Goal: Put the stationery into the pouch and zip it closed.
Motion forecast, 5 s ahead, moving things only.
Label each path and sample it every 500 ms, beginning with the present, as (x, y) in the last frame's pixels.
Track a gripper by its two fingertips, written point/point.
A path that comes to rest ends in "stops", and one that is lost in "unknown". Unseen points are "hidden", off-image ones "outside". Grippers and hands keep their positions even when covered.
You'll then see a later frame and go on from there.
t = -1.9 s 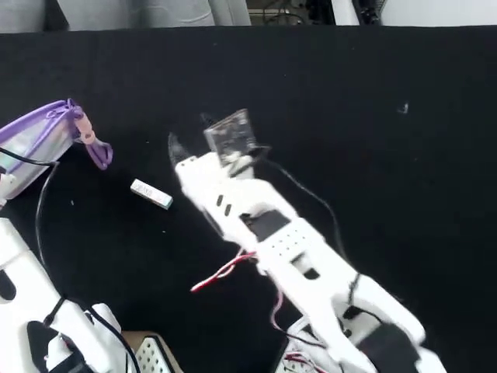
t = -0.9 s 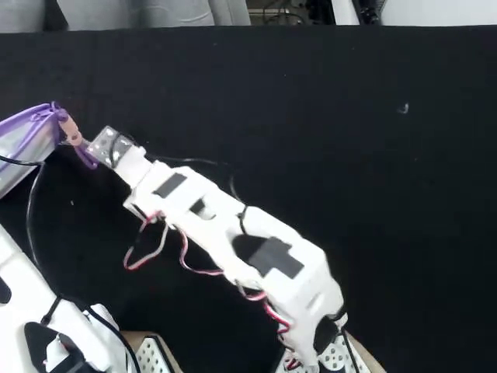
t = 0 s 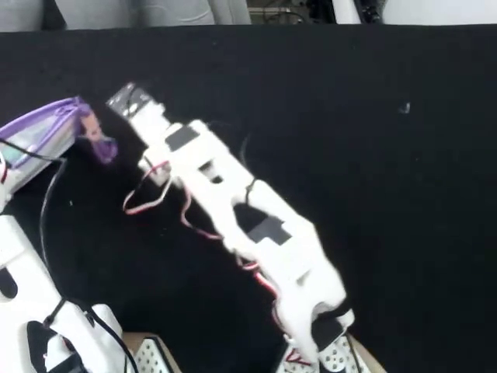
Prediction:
translucent purple zipper pouch: (33, 143) (94, 143) (146, 144) (148, 139) stops
white rectangular eraser: hidden hidden hidden (245, 34) (183, 61) (187, 72) (190, 83) (186, 93) (173, 103) (163, 104) (158, 106)
left gripper: outside outside (90, 141)/(95, 137) (93, 138)/(98, 134) (95, 140)/(99, 135) (95, 140)/(100, 136) (95, 140)/(100, 136) (96, 141)/(100, 136) (96, 141)/(101, 137) (97, 142)/(101, 138) (100, 145)/(104, 141)
right gripper: (159, 168)/(171, 158) (222, 107)/(235, 101) (274, 44)/(289, 40) (239, 36)/(254, 30) (169, 59)/(192, 53) (170, 68)/(194, 60) (172, 76)/(195, 68) (168, 85)/(191, 75) (157, 95)/(179, 83) (148, 96)/(169, 85) (144, 99)/(164, 89)

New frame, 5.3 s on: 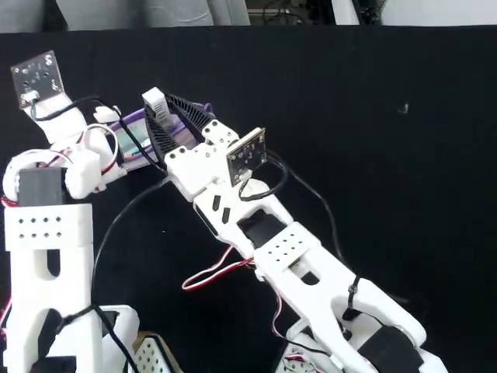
translucent purple zipper pouch: (152, 140) (151, 144) (151, 144) (151, 144) (151, 144) (151, 145) (151, 145) (142, 139) (134, 133) (141, 145) (171, 134)
white rectangular eraser: (158, 110) (148, 145) (148, 145) (148, 145) (148, 145) (148, 145) (148, 145) (148, 143) (149, 140) (134, 151) (171, 154)
left gripper: (103, 149)/(108, 145) (95, 152)/(99, 147) (95, 152)/(99, 147) (95, 152)/(99, 147) (95, 152)/(99, 147) (95, 153)/(99, 148) (95, 153)/(99, 148) (83, 136)/(90, 131) (71, 118)/(82, 113) (0, 87)/(8, 79) (87, 173)/(124, 171)
right gripper: (145, 104)/(165, 93) (155, 102)/(196, 75) (222, 65)/(273, 45) (221, 146)/(267, 120) (197, 162)/(235, 135) (197, 141)/(232, 125) (197, 141)/(212, 132) (195, 137)/(210, 128) (192, 133)/(208, 124) (194, 111)/(213, 98) (191, 81)/(210, 66)

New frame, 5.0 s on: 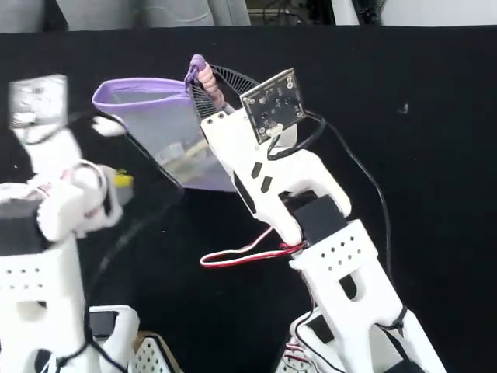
translucent purple zipper pouch: (171, 134) (168, 149) (165, 164) (162, 179) (181, 143) (200, 108) (203, 102) (215, 123) (208, 175) (203, 159) (203, 176)
left gripper: (87, 173)/(124, 171) (103, 182)/(142, 184) (119, 192)/(160, 197) (134, 201)/(178, 211) (141, 202)/(182, 211) (147, 203)/(186, 211) (143, 201)/(182, 208) (126, 194)/(167, 197) (135, 194)/(176, 202) (179, 212)/(215, 231) (154, 217)/(192, 238)
right gripper: (191, 81)/(210, 66) (181, 83)/(198, 69) (171, 85)/(186, 73) (161, 88)/(175, 76) (177, 64)/(191, 54) (194, 40)/(207, 32) (200, 53)/(213, 43) (215, 95)/(230, 82) (199, 176)/(212, 158) (169, 169)/(185, 150) (174, 196)/(190, 177)

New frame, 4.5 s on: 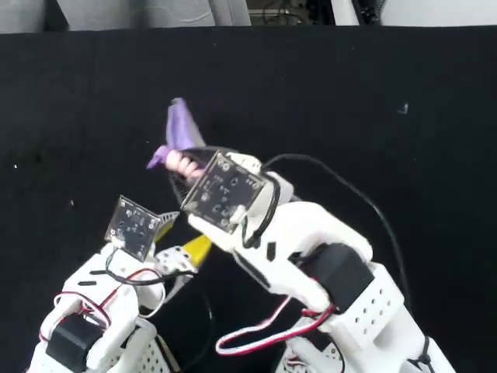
translucent purple zipper pouch: (203, 159) (203, 176) (207, 189) (208, 201) (206, 210) (202, 206) (202, 204) (204, 202) (205, 202) (205, 198) (209, 182)
left gripper: (179, 212)/(215, 231) (154, 217)/(192, 238) (143, 227)/(180, 253) (160, 232)/(194, 260) (185, 230)/(210, 255) (185, 226)/(195, 235) (188, 226)/(197, 235) (190, 226)/(198, 236) (192, 226)/(198, 236) (184, 221)/(199, 234) (148, 202)/(202, 225)
right gripper: (169, 169)/(185, 150) (174, 196)/(190, 177) (189, 219)/(204, 200) (201, 228)/(214, 209) (211, 227)/(222, 207) (236, 206)/(247, 186) (261, 192)/(272, 175) (295, 162)/(306, 148) (323, 135)/(336, 125) (324, 128)/(336, 118) (307, 112)/(320, 103)

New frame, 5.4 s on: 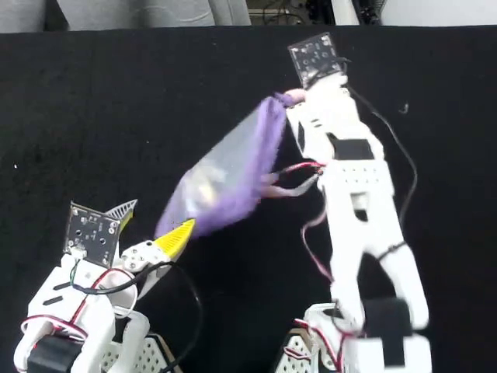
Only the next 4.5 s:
translucent purple zipper pouch: (227, 171) (245, 175) (253, 180) stops
white rectangular eraser: (210, 173) (223, 167) (226, 168) (228, 169) stops
left gripper: (137, 200)/(194, 219) (137, 200)/(194, 220) (137, 200)/(194, 219) (133, 201)/(189, 218) (125, 204)/(178, 216) (92, 203)/(122, 212) (77, 216)/(87, 218) (85, 229)/(92, 227) (93, 234)/(99, 233) (101, 240)/(107, 239)
right gripper: (297, 105)/(310, 98) (303, 109)/(315, 104) (311, 108)/(332, 105) (327, 102)/(356, 101) (354, 90)/(388, 90) (367, 104)/(393, 104) (357, 165)/(373, 163) (345, 205)/(357, 202) (338, 218)/(349, 216) (331, 231)/(340, 229)

